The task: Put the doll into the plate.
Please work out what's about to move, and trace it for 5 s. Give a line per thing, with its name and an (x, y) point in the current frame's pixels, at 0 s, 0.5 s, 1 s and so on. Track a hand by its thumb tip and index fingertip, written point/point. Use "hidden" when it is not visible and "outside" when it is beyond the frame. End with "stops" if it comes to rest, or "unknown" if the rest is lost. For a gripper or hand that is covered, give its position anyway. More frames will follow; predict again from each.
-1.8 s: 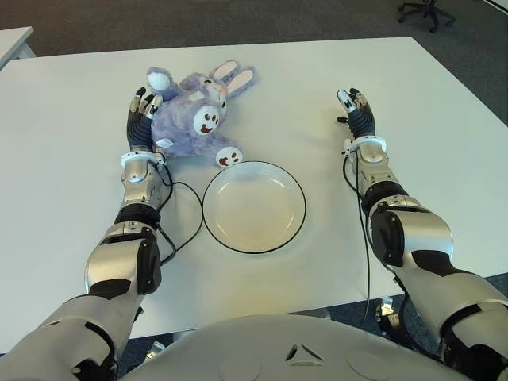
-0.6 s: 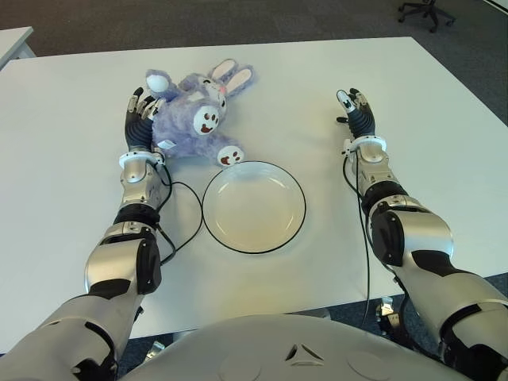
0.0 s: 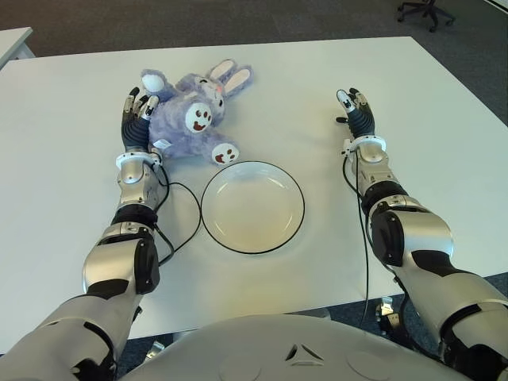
left robot hand: (155, 97)/(136, 88) (148, 97)/(130, 89) (138, 96)/(122, 89) (127, 94)/(114, 89) (120, 94)/(110, 86) (115, 93)/(106, 83) (113, 93)/(100, 76) (114, 94)/(97, 71) (116, 95)/(97, 67) (121, 99)/(103, 63) (127, 103)/(110, 62)

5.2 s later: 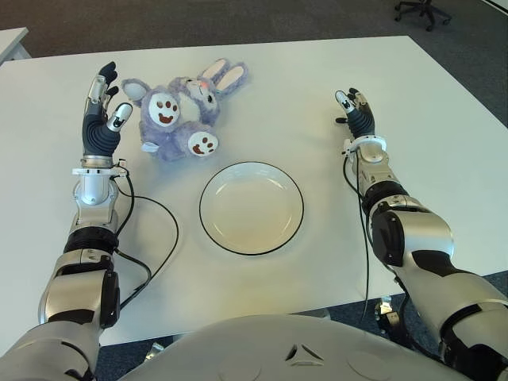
left robot hand: (128, 104)/(113, 63) (129, 111)/(121, 63) (130, 114)/(123, 63) (132, 119)/(125, 65) (135, 127)/(127, 69) (143, 135)/(135, 76) (157, 146)/(150, 90) (165, 145)/(152, 93) (168, 136)/(149, 92) (168, 128)/(141, 82) (168, 122)/(137, 73)

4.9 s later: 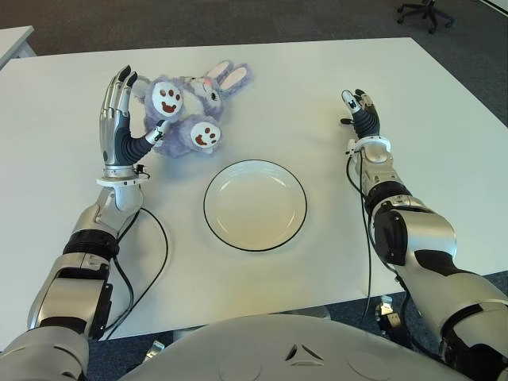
purple plush bunny: (186, 110) (186, 110) (185, 110) (184, 110) (185, 106) (185, 103) (187, 99) (191, 94) (192, 90) stops
left robot hand: (167, 122)/(136, 74) (171, 122)/(141, 71) (179, 122)/(146, 71) (184, 119)/(155, 73) (185, 111)/(159, 65) (184, 101)/(162, 52) (185, 92)/(166, 41) (190, 86)/(171, 40) (191, 80)/(173, 42) (191, 76)/(176, 47) (185, 73)/(169, 49)

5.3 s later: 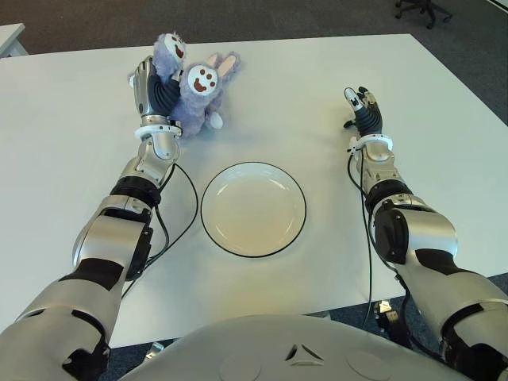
purple plush bunny: (186, 87) (184, 87) (181, 87) (181, 85) (174, 79) (164, 66) (152, 54) (145, 44) (152, 34) (162, 31) (171, 33)
left robot hand: (180, 71)/(163, 51) (175, 71)/(158, 53) (170, 71)/(154, 55) (170, 69)/(153, 53) (164, 58)/(144, 43) (153, 38)/(130, 21) (143, 20)/(117, 4) (137, 5)/(110, 0) (144, 0)/(117, 0) (156, 0)/(128, 0) (165, 0)/(137, 0)

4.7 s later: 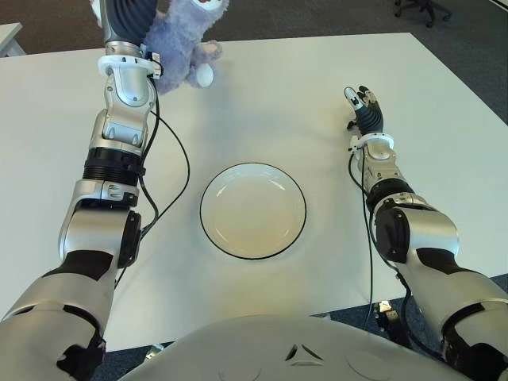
purple plush bunny: (165, 32) (175, 34) (183, 42) (188, 45) (193, 52) (197, 56) (214, 65) (230, 77) (239, 91) (247, 106) (250, 114)
left robot hand: (160, 0)/(132, 0) (168, 0)/(141, 0) (179, 0)/(151, 0) (185, 2)/(157, 0) (191, 13)/(164, 0) (194, 21)/(171, 0) (207, 36)/(188, 0) (218, 55)/(205, 0) (233, 74)/(224, 16) (248, 93)/(244, 36) (252, 102)/(247, 48)

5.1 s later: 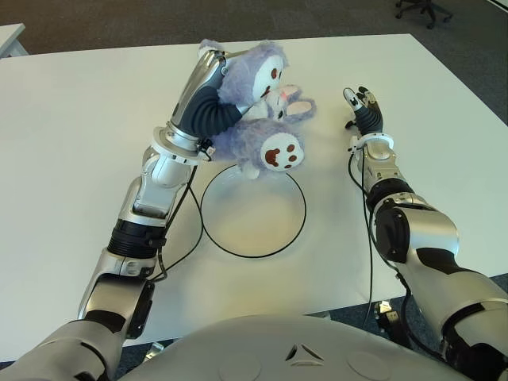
purple plush bunny: (251, 116) (254, 124) (256, 134) (258, 141) (261, 149) (265, 157) (270, 164) (271, 167) stops
white plate with dark rim: (253, 208) (253, 208) (253, 208) (253, 208) (253, 210) (253, 217) (250, 225) (249, 227) (249, 228) stops
left robot hand: (252, 105)/(248, 51) (252, 114)/(246, 63) (255, 124)/(248, 77) (257, 132)/(248, 87) (261, 143)/(250, 98) (263, 153)/(254, 107) (265, 160)/(255, 115) (266, 164)/(256, 119) (264, 163)/(253, 119) stops

